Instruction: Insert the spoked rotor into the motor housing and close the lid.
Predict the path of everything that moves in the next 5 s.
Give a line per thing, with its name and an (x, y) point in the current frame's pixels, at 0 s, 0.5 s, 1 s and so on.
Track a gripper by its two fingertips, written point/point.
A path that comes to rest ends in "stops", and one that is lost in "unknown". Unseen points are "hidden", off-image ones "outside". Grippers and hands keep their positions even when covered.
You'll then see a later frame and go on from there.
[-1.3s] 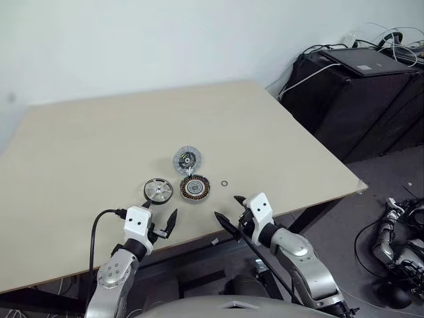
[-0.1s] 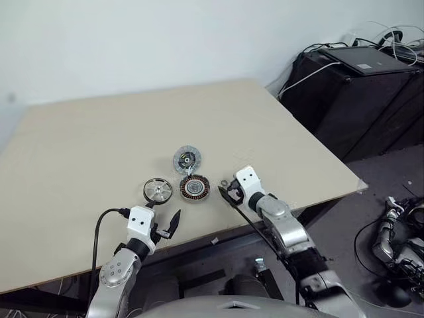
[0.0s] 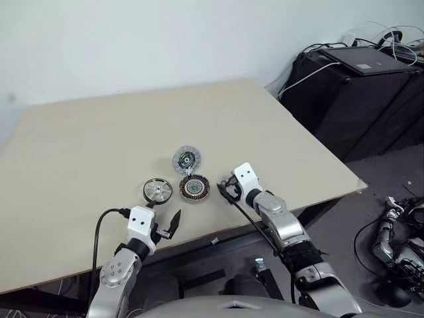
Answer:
small metal washer: (225, 184) (223, 184) (221, 184) (220, 184) (200, 177) (189, 182) (189, 186) stops
right gripper: (217, 184)/(227, 181) (217, 184)/(225, 181) (217, 184)/(223, 181) (217, 184)/(222, 181) (197, 178)/(201, 174) (187, 182)/(191, 179) (187, 186)/(191, 184) (186, 187)/(190, 184) (186, 183)/(189, 179) (187, 185)/(190, 182) (187, 187)/(191, 184)

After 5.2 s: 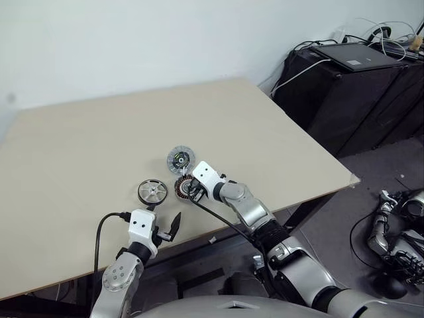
silver spoked rotor: (153, 192) (153, 192) (153, 192) (153, 192) (153, 192) (153, 192) (153, 191) (153, 188) (159, 166) (183, 176) (191, 182)
left gripper: (155, 204)/(181, 211) (156, 204)/(181, 212) (156, 205)/(182, 213) (156, 205)/(182, 213) (154, 204)/(180, 211) (149, 199)/(167, 200) (151, 197)/(158, 194) (149, 197)/(152, 193) (155, 179)/(157, 174) (176, 188)/(179, 183) (185, 191)/(187, 187)
right gripper: (187, 187)/(191, 184) (185, 187)/(189, 184) (184, 187)/(187, 184) (187, 188)/(190, 185) (186, 177)/(189, 174) (199, 176)/(203, 173) (212, 180)/(215, 178) (217, 182)/(220, 180) (218, 184)/(221, 182) (221, 185)/(224, 183) (223, 187)/(226, 185)

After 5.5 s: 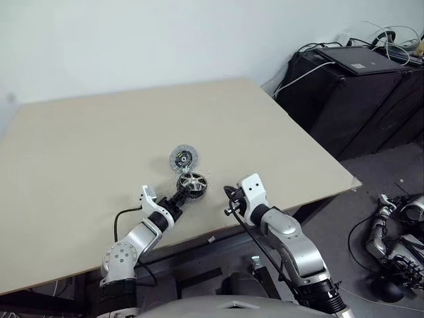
silver spoked rotor: (192, 184) (192, 186) (191, 186) (191, 186) (189, 186) (189, 186) (190, 186) (191, 185) (194, 187) (201, 199) (190, 193)
motor housing with copper coils: (191, 188) (191, 188) (191, 188) (191, 188) (189, 188) (189, 188) (190, 188) (191, 187) (194, 189) (200, 201) (191, 195)
round grey motor lid: (184, 159) (184, 159) (184, 159) (184, 159) (182, 159) (182, 159) (185, 159) (189, 158) (197, 159) (213, 172) (207, 168)
left gripper: (187, 190)/(189, 185) (184, 188)/(185, 184) (172, 195)/(173, 192) (171, 203)/(174, 203) (180, 212)/(182, 213) (182, 211)/(185, 211) (184, 210)/(186, 211) (184, 210)/(187, 211) (185, 209)/(188, 211) (186, 209)/(189, 210) (188, 208)/(191, 209)
right gripper: (224, 187)/(227, 185) (224, 187)/(227, 185) (213, 183)/(216, 180) (194, 177)/(197, 174) (189, 185)/(193, 182) (189, 190)/(193, 185) (193, 199)/(199, 180) (195, 200)/(198, 178) (197, 201)/(200, 179) (199, 212)/(208, 188) (183, 203)/(196, 183)

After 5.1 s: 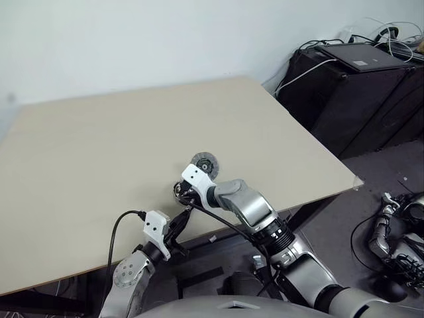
silver spoked rotor: (187, 191) (186, 194) (186, 194) (187, 193) (188, 193) (189, 190) (188, 188) (182, 190) (178, 193) stops
motor housing with copper coils: (188, 193) (186, 195) (186, 195) (187, 195) (188, 195) (187, 193) (185, 192) (181, 193) (178, 195) stops
round grey motor lid: (204, 167) (201, 170) (202, 170) (203, 170) (207, 171) (211, 176) (213, 182) (211, 182) (202, 180) stops
left gripper: (189, 208)/(191, 209) (187, 209)/(190, 211) (187, 210)/(190, 212) (186, 212)/(189, 214) (184, 212)/(187, 213) (186, 210)/(188, 212) (187, 210)/(190, 211) (186, 214)/(189, 215) (186, 216)/(189, 218) (187, 213)/(190, 215) (181, 208)/(184, 209)
right gripper: (179, 200)/(193, 181) (168, 195)/(181, 177) (201, 202)/(204, 186) (200, 204)/(201, 188) (201, 204)/(200, 187) (196, 204)/(197, 184) (188, 204)/(192, 182) (178, 203)/(186, 182) (165, 193)/(175, 177) (166, 164)/(174, 156) (226, 173)/(230, 168)

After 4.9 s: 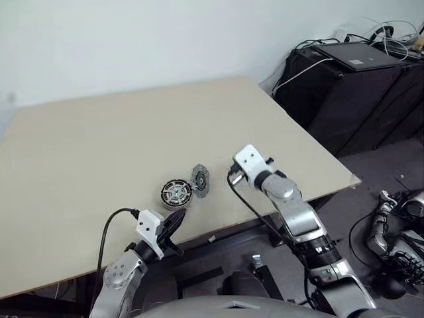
round grey motor lid: (200, 181) (200, 181) (190, 184) (180, 190) stops
left gripper: (183, 208)/(185, 209) (175, 207)/(178, 208) (172, 213)/(175, 214) stops
right gripper: (230, 172)/(234, 166) (211, 177)/(215, 173) (188, 177)/(191, 175) (178, 186)/(180, 183) (172, 189)/(176, 184) (166, 193)/(176, 178) (164, 198)/(177, 176) (166, 198)/(179, 178) (168, 198)/(180, 179) stops

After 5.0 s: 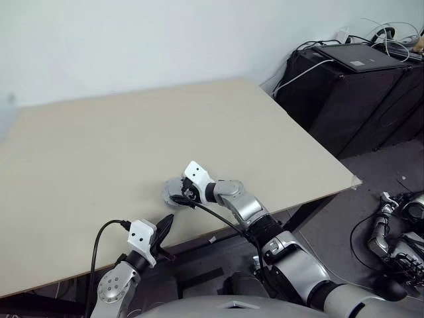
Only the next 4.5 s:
left gripper: (171, 213)/(174, 215) (172, 215)/(174, 215) (172, 215)/(174, 215) (172, 215)/(175, 215) (172, 215)/(175, 215) (172, 213)/(175, 214) (138, 184)/(142, 184) (154, 178)/(157, 179) (161, 181)/(164, 183) (168, 185)/(170, 187)

